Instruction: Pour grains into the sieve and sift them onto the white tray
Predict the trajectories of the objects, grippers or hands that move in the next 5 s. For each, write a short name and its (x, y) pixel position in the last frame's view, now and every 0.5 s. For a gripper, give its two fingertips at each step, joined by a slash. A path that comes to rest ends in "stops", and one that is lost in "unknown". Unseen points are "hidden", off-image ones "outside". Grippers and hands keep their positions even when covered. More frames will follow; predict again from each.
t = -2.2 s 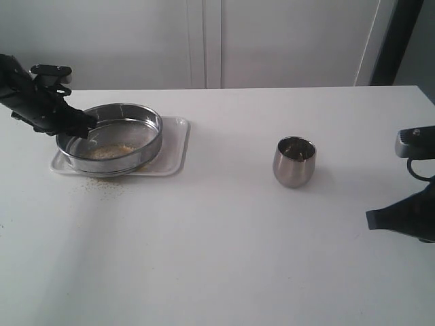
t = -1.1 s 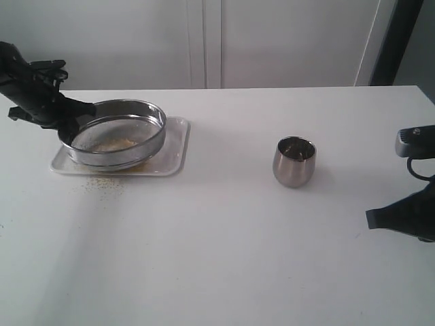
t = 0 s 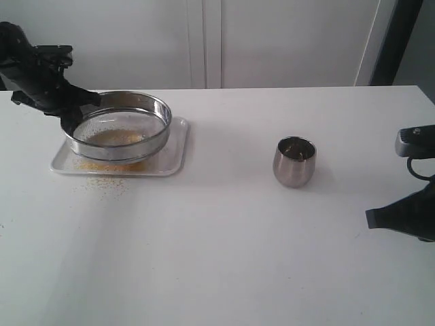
round metal sieve: (117, 127) (113, 115) (106, 126) (101, 118) (107, 119) (113, 119) (120, 119) (114, 117) (101, 114) (96, 119) (101, 114)
robot's left gripper: (72, 114)/(78, 113) (72, 116)/(78, 114) (68, 116)/(75, 115) (88, 119)/(95, 118) (77, 120)/(84, 118) (71, 112)/(77, 111) (78, 106)/(84, 105) (84, 112)/(90, 111) (70, 111)/(77, 110) (71, 100)/(77, 99) (78, 95)/(84, 96)

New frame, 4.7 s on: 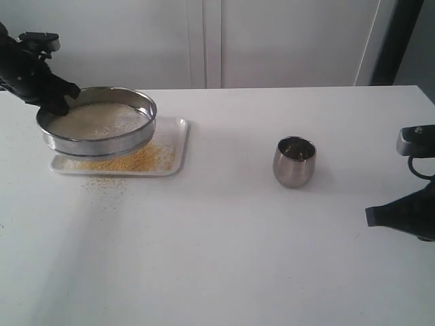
round metal sieve: (97, 124) (105, 108) (114, 105) (103, 123) (118, 120) (114, 110) (113, 113) (113, 107) (91, 114) (95, 110) (108, 109)
robot's left gripper: (62, 105)/(68, 105) (76, 79)/(82, 81) (77, 94)/(83, 93) (66, 103)/(72, 103) (84, 104)/(90, 103) (77, 103)/(83, 103) (30, 96)/(36, 94) (57, 100)/(63, 99) (56, 104)/(62, 103) (65, 106)/(71, 106) (80, 99)/(86, 99)

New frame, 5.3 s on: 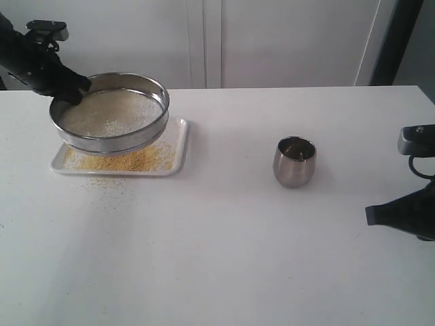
round metal sieve: (109, 114) (105, 103) (109, 108) (114, 110) (120, 108) (126, 107) (125, 107) (134, 106) (135, 113) (86, 114) (115, 117)
robot's left gripper: (77, 93)/(83, 93) (67, 88)/(73, 88) (62, 93)/(68, 91) (76, 100)/(82, 100) (78, 102)/(84, 102) (80, 95)/(86, 94) (78, 98)/(84, 97) (91, 97)/(96, 96) (91, 101)/(97, 100) (90, 102)/(96, 101) (71, 103)/(77, 103)

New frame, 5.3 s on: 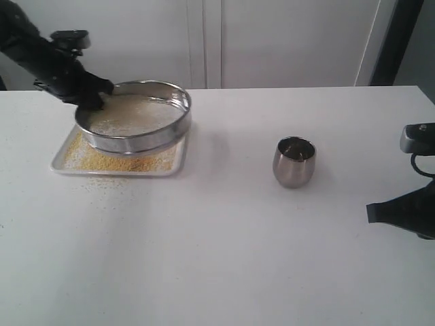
round metal sieve: (133, 119) (99, 117) (64, 115) (105, 118) (164, 122) (87, 115) (107, 118) (95, 114) (87, 116) (84, 143) (87, 191)
robot's left gripper: (88, 103)/(94, 102) (81, 104)/(86, 104) (79, 109)/(85, 109) (103, 111)/(109, 112) (127, 105)/(133, 105) (61, 102)/(67, 102) (75, 102)/(81, 102) (55, 87)/(62, 87) (36, 97)/(43, 96) (37, 118)/(45, 118) (31, 178)/(39, 177)

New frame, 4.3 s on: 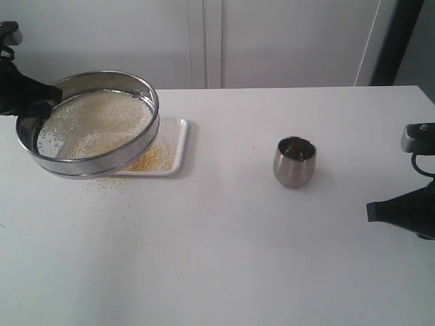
round metal sieve: (88, 124) (77, 172) (102, 219) (111, 219) (112, 224) (115, 220) (116, 222) (116, 218) (117, 223) (117, 230) (117, 234)
robot's left gripper: (40, 106)/(47, 105) (31, 152)/(39, 151) (55, 189)/(63, 189) (62, 191)/(70, 191) (64, 200)/(72, 199) (65, 202)/(72, 202) (66, 208)/(73, 207) (66, 201)/(73, 201) (67, 207)/(74, 206) (67, 213)/(74, 213) (52, 219)/(90, 216)

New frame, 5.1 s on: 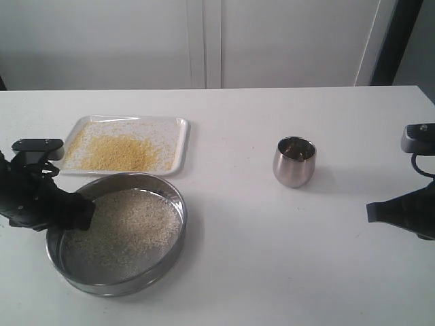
robot's left gripper: (52, 220)/(90, 216) (47, 189)/(85, 186) (38, 155)/(40, 156) outside outside outside outside outside outside outside outside

